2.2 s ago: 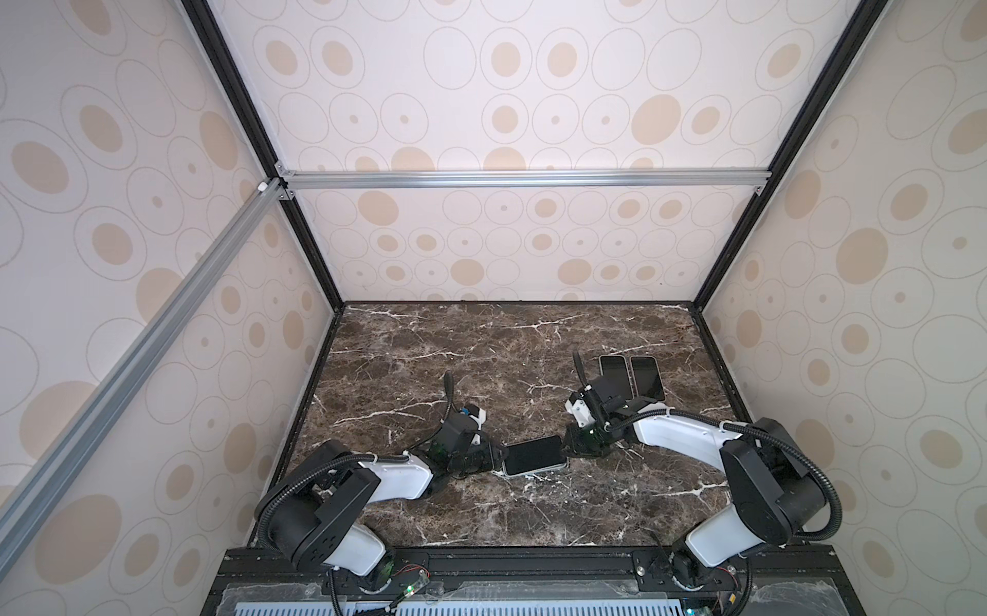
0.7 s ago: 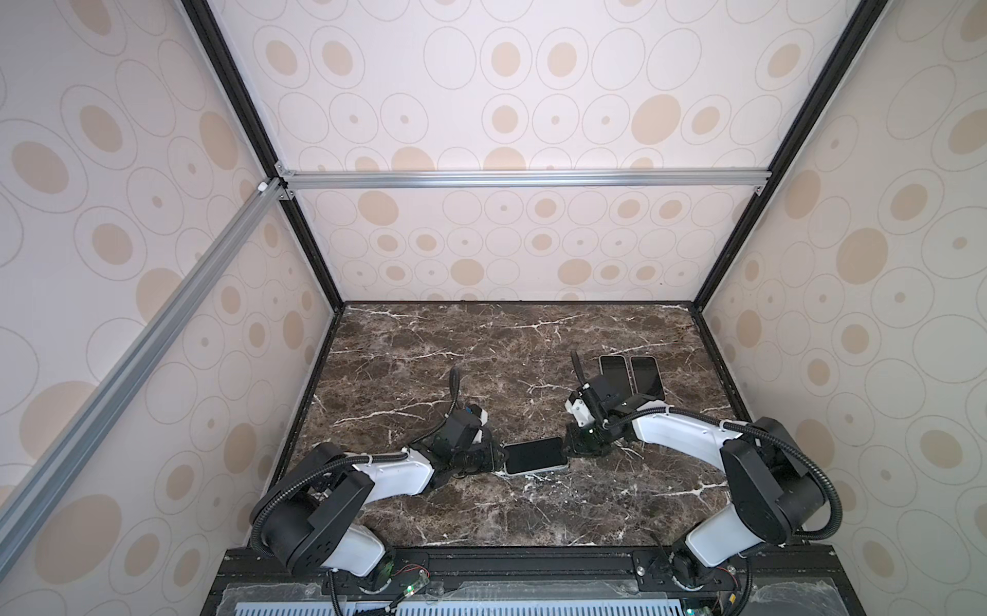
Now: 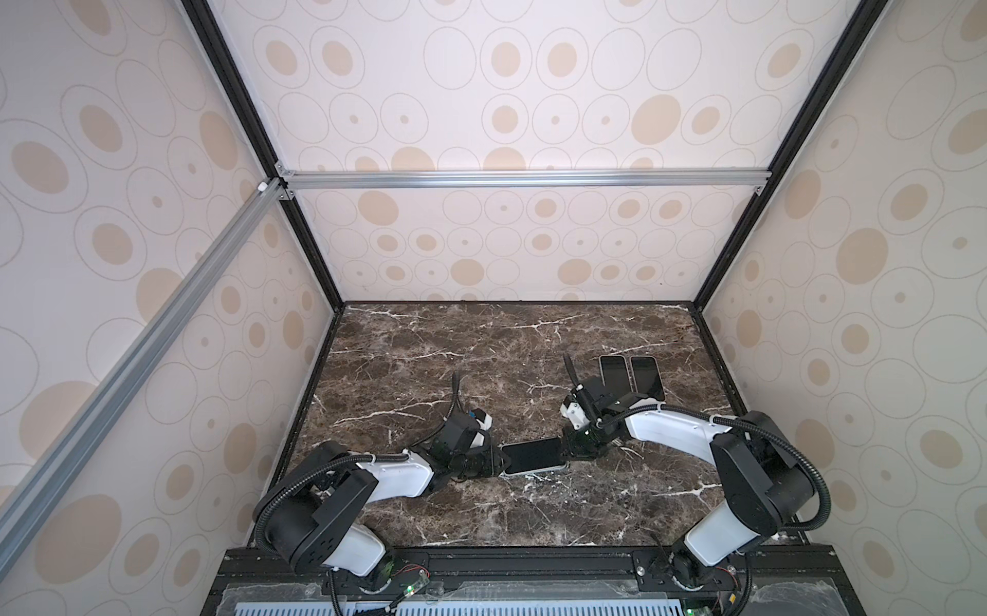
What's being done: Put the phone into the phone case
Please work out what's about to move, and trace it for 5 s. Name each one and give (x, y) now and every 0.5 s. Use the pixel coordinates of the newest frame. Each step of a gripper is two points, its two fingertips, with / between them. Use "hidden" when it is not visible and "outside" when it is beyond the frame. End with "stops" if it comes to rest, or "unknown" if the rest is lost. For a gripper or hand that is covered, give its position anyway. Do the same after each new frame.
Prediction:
robot's right gripper: (560, 458)/(565, 458) (560, 458)/(565, 458) (563, 461)/(568, 461) (562, 462)/(566, 461) (561, 463)/(565, 462) (563, 464)/(565, 464) (564, 464)/(566, 464) (561, 462)/(566, 461) (562, 444)/(568, 443) stops

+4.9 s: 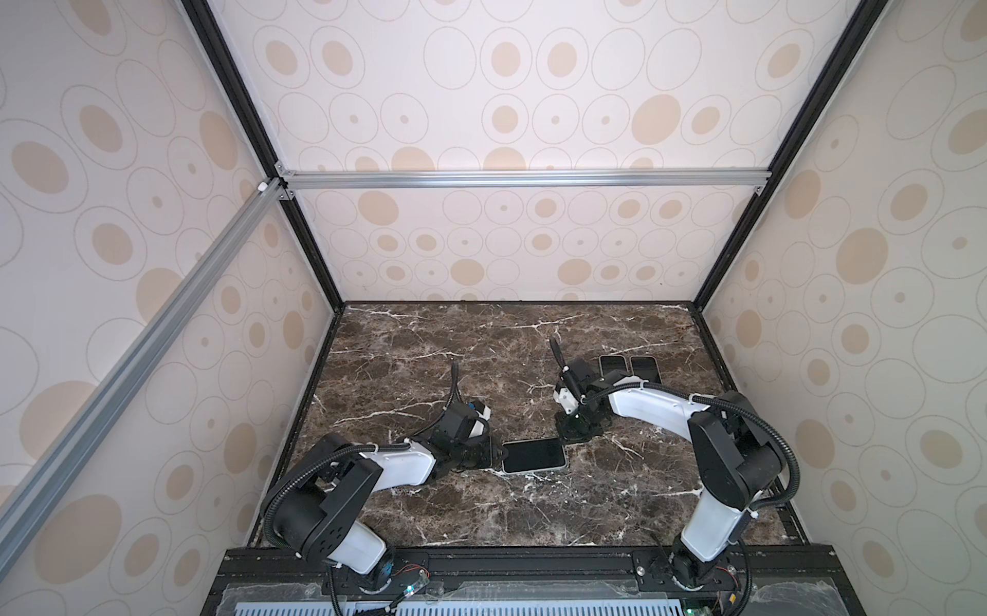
robot's left gripper: (501, 455)/(508, 454) (504, 455)/(509, 454) (504, 452)/(509, 451) (503, 452)/(508, 450) (503, 452)/(508, 451) (502, 453)/(507, 452) (492, 447)/(502, 445) (456, 444)/(482, 436) (437, 450)/(466, 440) (431, 450)/(462, 438) (426, 452)/(457, 440)
robot's right gripper: (560, 442)/(564, 442) (558, 442)/(561, 442) (558, 444)/(560, 444) (558, 446)/(560, 445) (555, 446)/(561, 444) (556, 446)/(561, 445) (546, 449)/(567, 438) (540, 461)/(556, 434) (536, 465)/(543, 429) (535, 469)/(537, 433) (534, 469)/(536, 436)

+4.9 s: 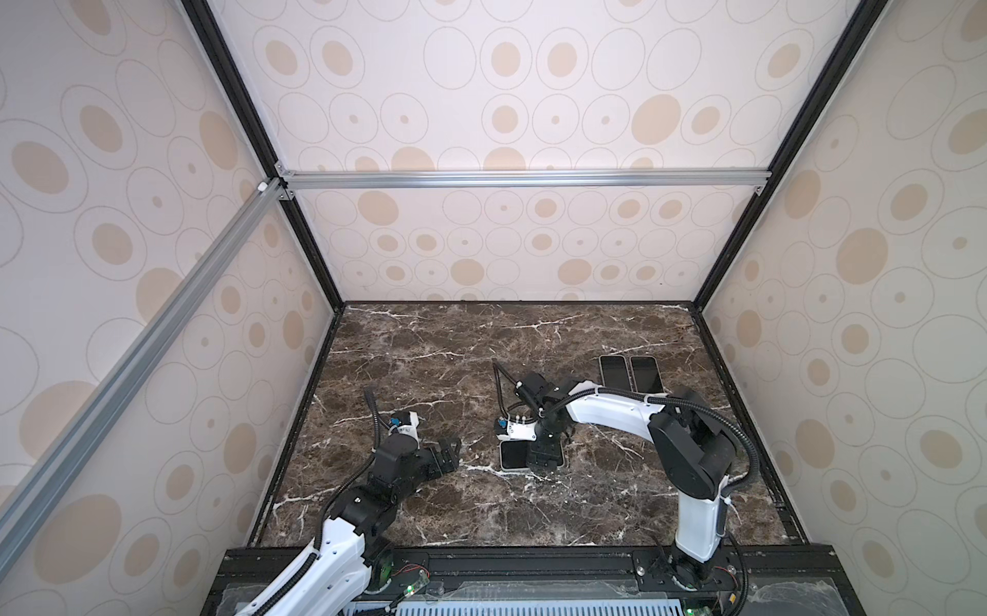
black phone: (532, 453) (532, 452) (530, 450) (534, 436) (559, 399) (577, 377) stops
light blue phone case: (532, 454) (532, 453) (530, 451) (534, 438) (559, 400) (577, 378) stops
robot's right gripper: (534, 470)/(536, 436) (533, 468)/(536, 435) (532, 466)/(537, 440) (528, 452)/(543, 433) (546, 406)/(570, 399) (565, 379)/(591, 381) stops

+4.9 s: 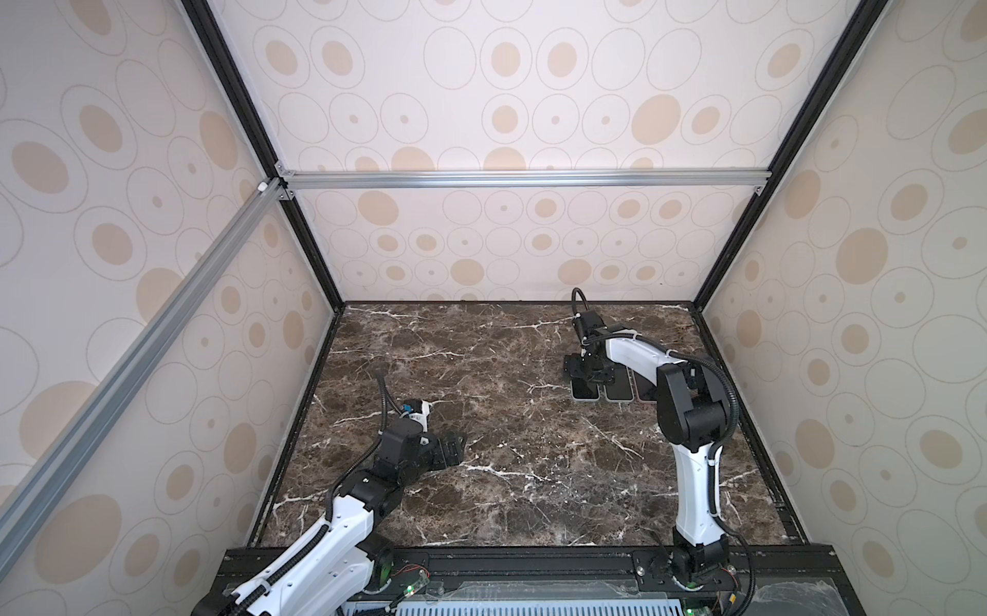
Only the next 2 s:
robot's left gripper: (432, 442)/(465, 435) (425, 428)/(460, 421) (392, 408)/(431, 399) (365, 400)/(405, 389) (364, 397)/(403, 388)
robot's right gripper: (568, 378)/(598, 382) (568, 363)/(602, 366) (591, 367)/(628, 365) (627, 392)/(667, 390) (639, 389)/(677, 392)

